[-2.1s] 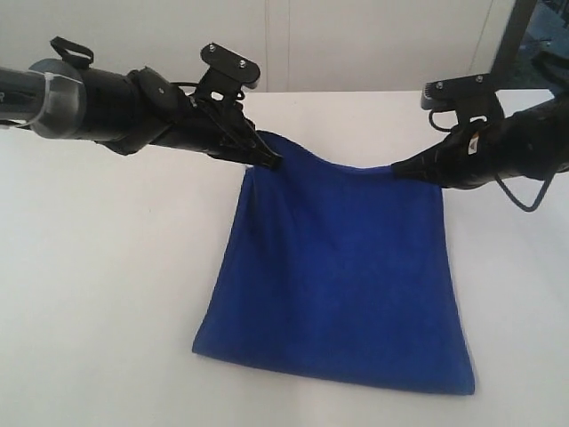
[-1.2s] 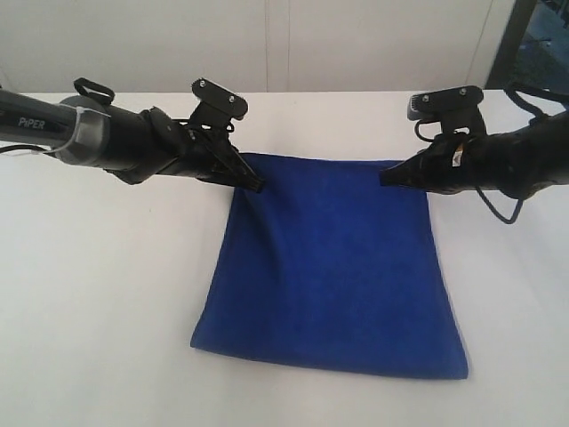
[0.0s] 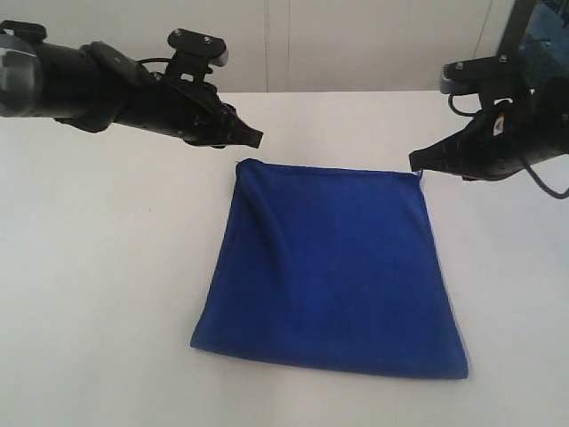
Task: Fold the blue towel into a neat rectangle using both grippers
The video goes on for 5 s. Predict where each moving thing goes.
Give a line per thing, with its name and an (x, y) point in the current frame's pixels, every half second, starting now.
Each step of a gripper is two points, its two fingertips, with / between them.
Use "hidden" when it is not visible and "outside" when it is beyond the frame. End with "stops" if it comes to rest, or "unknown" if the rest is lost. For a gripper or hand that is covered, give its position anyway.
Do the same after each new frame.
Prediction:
robot's left gripper: (238, 131)/(249, 134) (231, 157)/(234, 157) (247, 165)/(249, 165) (255, 119)/(257, 119) (217, 182)/(219, 182) (246, 212)/(248, 212) (232, 216)/(255, 218) (231, 226)/(254, 227) (234, 223)/(257, 225) (236, 220)/(259, 222) (237, 223)/(252, 225)
robot's right gripper: (455, 168)/(456, 168) (438, 184)/(439, 184) (421, 189)/(421, 189) (421, 190)/(421, 190) (405, 188)/(405, 188) stops

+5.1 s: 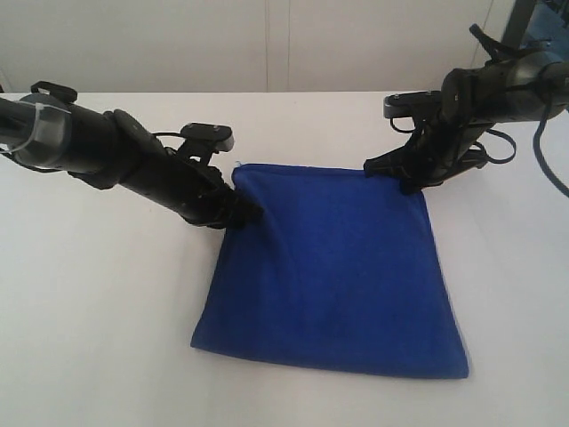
robot's left gripper: (242, 223)/(247, 223) (242, 211)/(245, 212) (233, 217)/(236, 218) (229, 228)/(232, 228) (229, 229)/(232, 230) (229, 230)/(232, 230) (230, 231)/(232, 232) (231, 234)/(233, 235) (224, 235)/(239, 235) (196, 233)/(225, 234) (222, 219)/(224, 219)
robot's right gripper: (404, 191)/(404, 191) (404, 191)/(404, 191) (404, 191)/(404, 191) (404, 191)/(404, 191) (417, 186)/(417, 186) (421, 178)/(421, 178) (401, 184)/(401, 184) (406, 182)/(406, 182) (415, 156)/(415, 156) (428, 176)/(429, 176) (361, 182)/(361, 182)

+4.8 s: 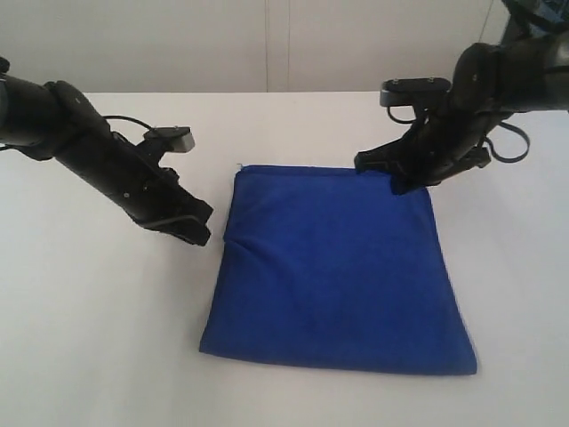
blue towel: (335, 274) (335, 274) (335, 274) (336, 275) (336, 275) (336, 276) (336, 275) (336, 275) (336, 275) (323, 293) (318, 302)
robot's left gripper: (196, 239)/(210, 240) (245, 277)/(247, 278) (231, 318)/(233, 319) (225, 334)/(227, 335) (235, 203)/(237, 204) (257, 196)/(259, 197) (255, 196)/(257, 197) (257, 174)/(260, 175) (254, 197)/(256, 197) (253, 195)/(256, 196) (256, 169)/(259, 170)
robot's right gripper: (393, 190)/(393, 190) (332, 192)/(333, 192) (330, 223)/(330, 223) (330, 221)/(330, 221) (359, 237)/(359, 237) (340, 302)/(340, 302) (326, 328)/(326, 327) (304, 295)/(304, 294) (222, 326)/(222, 326) (195, 382)/(195, 382) (192, 382)/(192, 381)

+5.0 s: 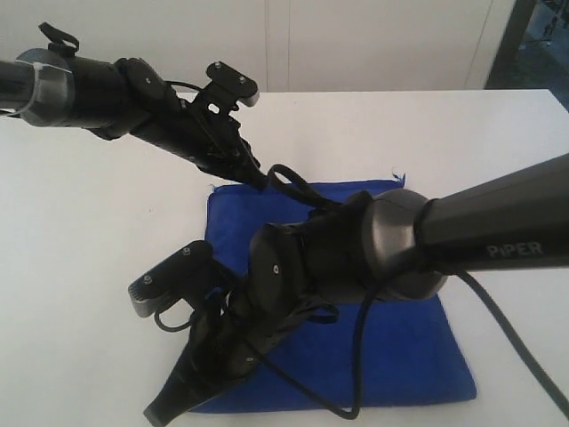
robot's left gripper: (256, 169)/(259, 170) (234, 207)/(236, 208) (234, 212)/(236, 213) (234, 211)/(236, 213) (234, 191)/(236, 192) (174, 165)/(176, 165) (142, 256)/(145, 257) (163, 316)/(166, 318) (160, 325)/(162, 327) (145, 303)/(147, 306) (167, 297)/(172, 305)
robot's right gripper: (192, 382)/(192, 381) (191, 385)/(191, 385) (191, 378)/(191, 378) (189, 410)/(189, 409) (189, 383)/(189, 383) (286, 271)/(286, 271) (382, 342)/(382, 342) (448, 379)/(449, 379) (474, 386)/(474, 386) (476, 335)/(476, 334) (468, 397)/(475, 380)

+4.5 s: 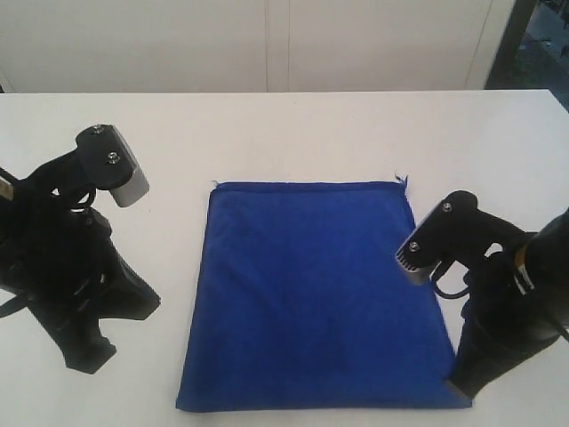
blue towel: (317, 302) (317, 302) (317, 302) (317, 303) (317, 306) (317, 310) (318, 281) (319, 265) (320, 250) (317, 232) (315, 228)
robot's left gripper: (145, 303)/(147, 306) (167, 297)/(172, 305) (181, 365)/(189, 398) (176, 369)/(181, 425) (177, 375)/outside (173, 414)/(174, 421) (200, 345)/(202, 351) (215, 253)/(219, 256) (218, 210)/(221, 213) (216, 181)/(220, 183) (216, 179)/(220, 181)
robot's right gripper: (476, 335)/(476, 334) (468, 397)/(475, 380) (460, 416)/(467, 383) (449, 420)/(455, 388) (442, 422)/(449, 382) (456, 412)/(456, 410) (451, 350)/(452, 348) (440, 275)/(441, 273) (429, 214)/(431, 213) (401, 193)/(402, 192) (394, 182)/(395, 181)

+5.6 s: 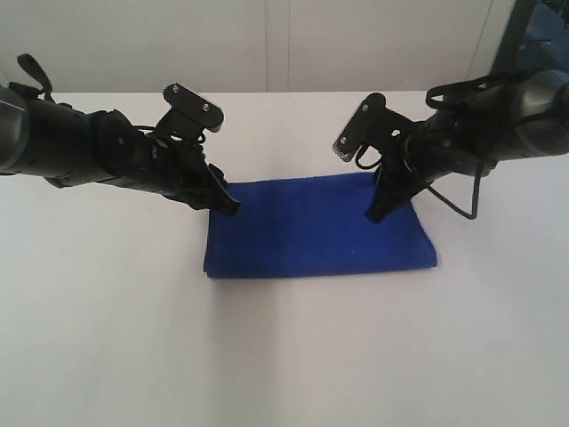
robot's left gripper: (205, 175)/(230, 188) (192, 175)/(217, 188) (162, 219)/(165, 219) (144, 245)/(147, 245) (143, 248)/(145, 248) (107, 243)/(110, 243) (26, 267)/(30, 266) outside outside stops
robot's right gripper: (382, 187)/(396, 167) (415, 166)/(424, 159) (437, 217)/(437, 217) (440, 259)/(440, 259) (426, 264)/(426, 263) (469, 226)/(470, 226) (544, 228)/(544, 228) outside outside outside outside

